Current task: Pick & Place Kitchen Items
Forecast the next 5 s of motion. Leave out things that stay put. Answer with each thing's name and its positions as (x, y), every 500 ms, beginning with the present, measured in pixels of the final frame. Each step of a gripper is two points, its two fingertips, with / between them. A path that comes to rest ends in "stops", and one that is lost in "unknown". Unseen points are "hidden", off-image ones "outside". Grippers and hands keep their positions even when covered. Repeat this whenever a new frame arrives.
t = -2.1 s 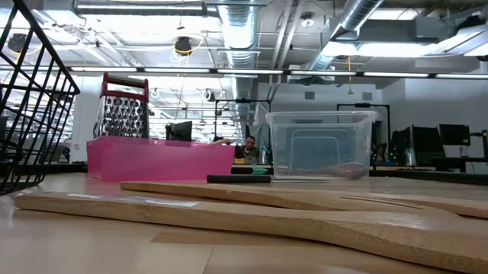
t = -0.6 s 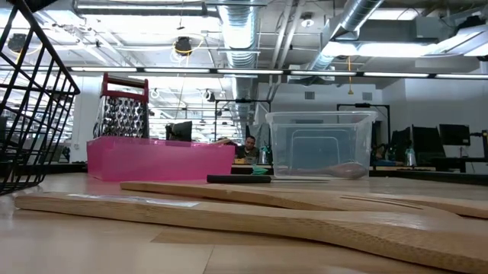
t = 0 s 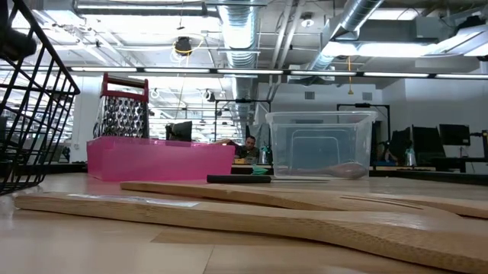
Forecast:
black-handled knife: (265, 180) (265, 180) (265, 180) (265, 180) (265, 180) (265, 180) (264, 179) (262, 179) (266, 179) (271, 179) (276, 180)
flat dark blade cover: (300, 180) (300, 180) (300, 180) (300, 180) (300, 180) (300, 180) (299, 180) (296, 180) (300, 180) (306, 181) (312, 181)
robot's right gripper: outside outside outside outside outside (298, 25)/(296, 42) (278, 143)/(273, 141) (252, 178)/(246, 171) (260, 187)/(259, 184) (265, 187)/(265, 187) (258, 143)/(258, 143)

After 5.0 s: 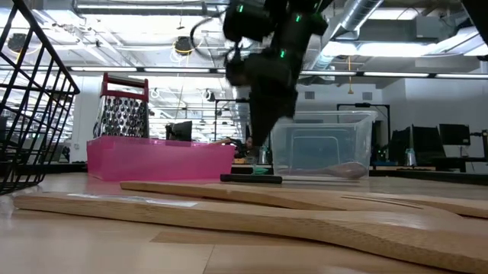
black-handled knife: (276, 180) (276, 180) (276, 180) (276, 180) (276, 180) (276, 180) (276, 180) (276, 180) (277, 173) (277, 166) (269, 85)
flat dark blade cover: (312, 181) (312, 181) (312, 181) (312, 181) (312, 181) (312, 181) (312, 181) (312, 181) (313, 175) (314, 169) (303, 96)
robot's right gripper: (258, 143)/(258, 143) (257, 58)/(257, 58) outside outside (281, 45)/(282, 52) (265, 138)/(262, 139) (263, 147)/(263, 149) (249, 162)/(252, 162) (250, 182)/(253, 181) (255, 175)/(257, 176) (231, 70)/(233, 75)

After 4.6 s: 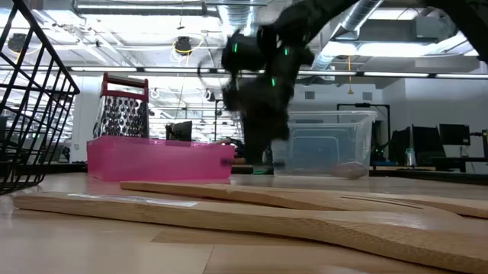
black-handled knife: (278, 164) (267, 65) hidden hidden hidden hidden hidden hidden hidden hidden hidden
flat dark blade cover: (314, 168) (300, 78) hidden hidden hidden hidden hidden hidden hidden hidden hidden
robot's right gripper: (250, 160)/(252, 161) (230, 48)/(233, 53) outside outside outside outside outside outside outside outside outside

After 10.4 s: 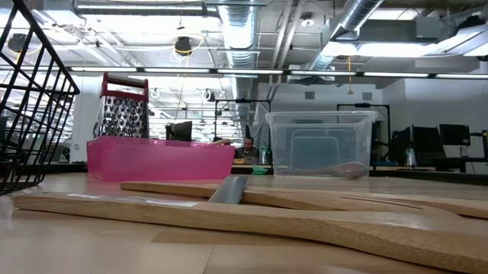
robot's right gripper: outside outside/(372, 1) outside/(376, 14) (361, 8)/(363, 21) (350, 7)/(354, 20) (348, 7)/(352, 20) (351, 6)/(355, 20) (348, 3)/(352, 17) (345, 0)/(352, 23) (349, 3)/(355, 27) (378, 9)/(380, 30)

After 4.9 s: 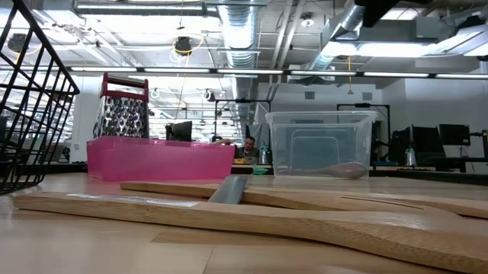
flat dark blade cover: (229, 191) (229, 191) (229, 191) (229, 191) (229, 191) (229, 191) (231, 192) (248, 181) (275, 199) (273, 205) (264, 206)
slotted wooden fork: (297, 199) (297, 199) (297, 199) (297, 199) (297, 199) (297, 199) (301, 198) (335, 160) (354, 112) (327, 128) (291, 160)
wooden spatula with white label: (282, 225) (282, 225) (282, 225) (282, 225) (282, 225) (282, 225) (282, 225) (282, 225) (282, 225) (275, 231) (267, 239)
robot's left gripper: outside (236, 3)/outside (223, 102)/(215, 93) (215, 112)/(199, 106) (195, 168)/(174, 168) (190, 189)/(165, 194) (186, 193)/(181, 195) (229, 161)/(225, 162) (259, 124)/(257, 124) (275, 11)/(275, 8) outside
robot's right gripper: (368, 7)/(371, 29) (414, 1)/(413, 25) outside/(444, 12) outside/(439, 16) outside/(441, 16) outside/(442, 16) outside/(444, 20) outside/(452, 3) outside outside outside

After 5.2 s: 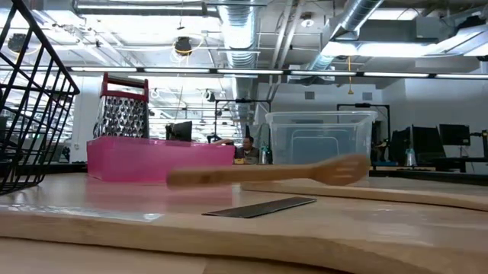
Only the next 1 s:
robot's left gripper: outside outside (293, 100)/(307, 95)

